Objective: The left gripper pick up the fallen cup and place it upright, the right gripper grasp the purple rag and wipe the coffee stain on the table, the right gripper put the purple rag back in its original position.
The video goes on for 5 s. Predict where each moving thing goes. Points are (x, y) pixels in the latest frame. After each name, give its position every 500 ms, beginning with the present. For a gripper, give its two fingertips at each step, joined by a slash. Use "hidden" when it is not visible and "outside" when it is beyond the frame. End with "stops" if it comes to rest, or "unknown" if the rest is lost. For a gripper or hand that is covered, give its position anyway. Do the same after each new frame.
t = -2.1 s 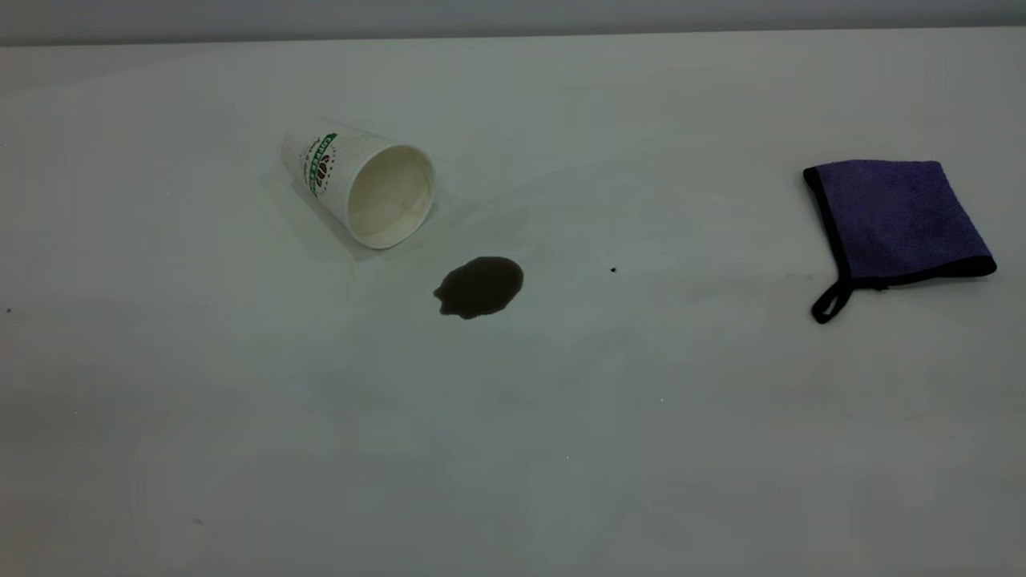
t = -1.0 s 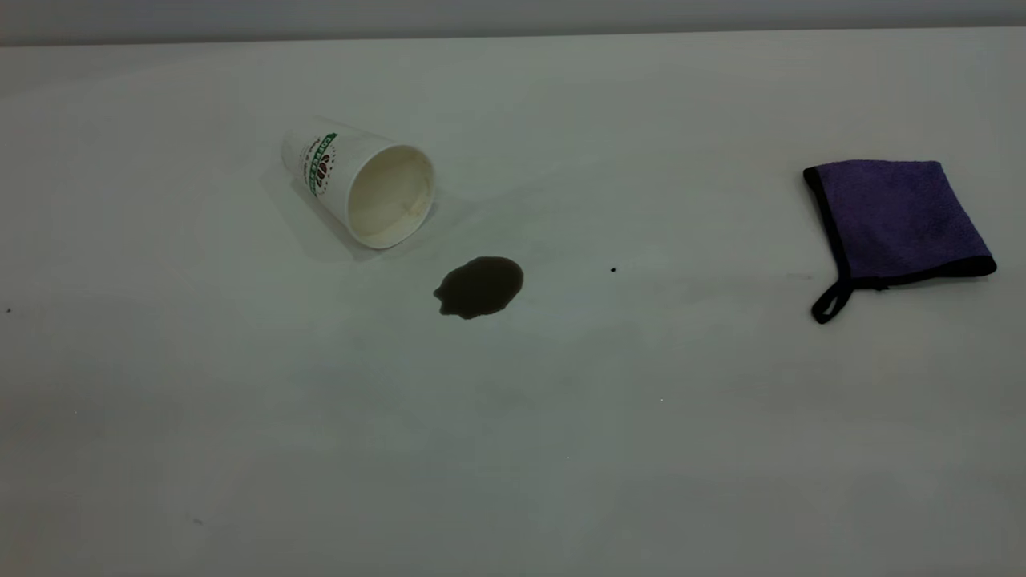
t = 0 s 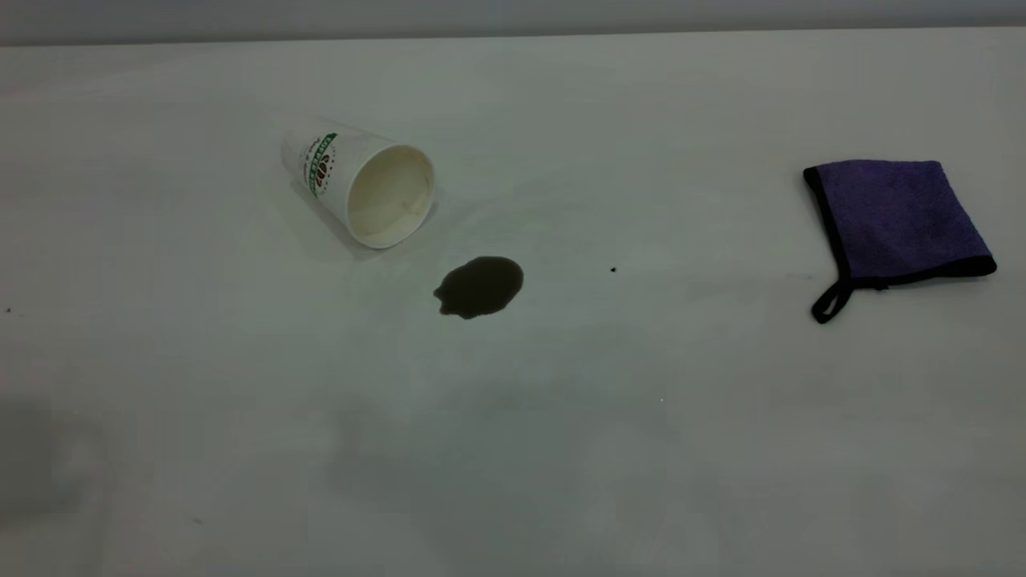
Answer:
white paper cup: (359, 183) (359, 183) (359, 183) (350, 180) (332, 167) (299, 76) (322, 91) (338, 127) (325, 130) stops
robot's left gripper: outside outside/(130, 5) (256, 75)/(329, 147) (352, 122)/(398, 186) (324, 119)/(333, 134) (256, 35)/(257, 36) (283, 79)/(284, 80) (300, 118)/(308, 118) (272, 116)/(303, 111) (184, 24)/(260, 19) outside

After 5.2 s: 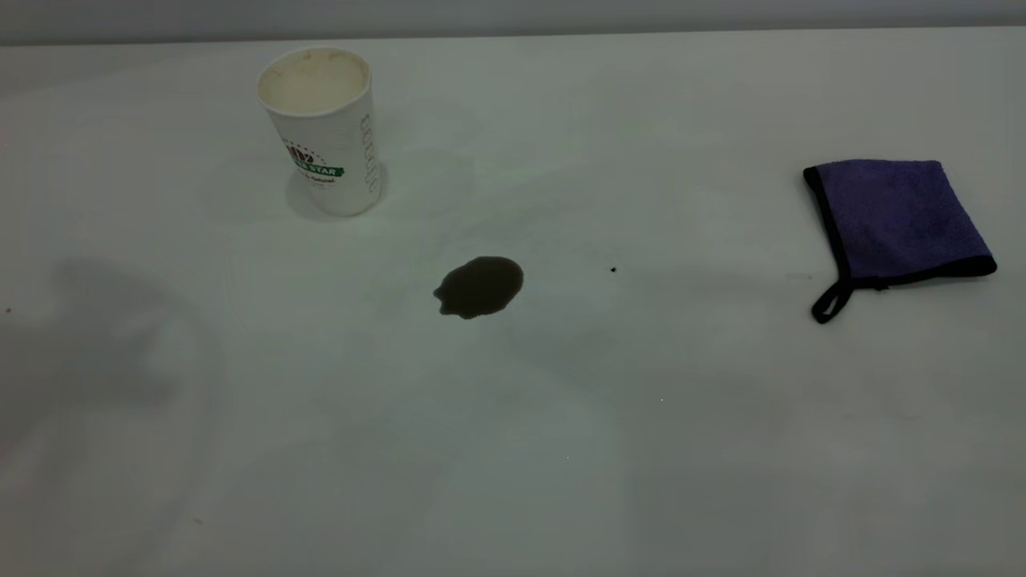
robot's right gripper: outside outside outside outside outside outside outside outside (997, 113)/outside (885, 178)/(967, 159) (869, 208)/(940, 193)

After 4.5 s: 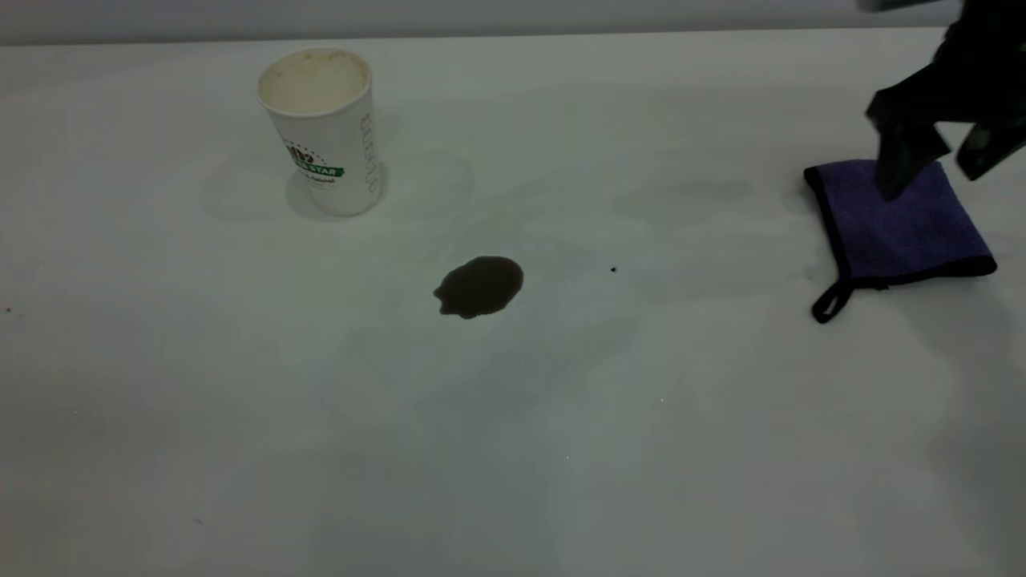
purple rag with black trim: (898, 224) (899, 226) (877, 221) (680, 197) (531, 248) (436, 305) (460, 300) (484, 295) (586, 271) (732, 236) (854, 207)
robot's right gripper: (888, 179)/(971, 159) (868, 207)/(940, 192) (881, 214)/(888, 213) (676, 160)/(682, 158) (466, 244)/(472, 240) (417, 291)/(422, 288) (545, 249)/(550, 247) (514, 292)/(519, 289) (628, 231)/(634, 229) (839, 199)/(866, 195) outside

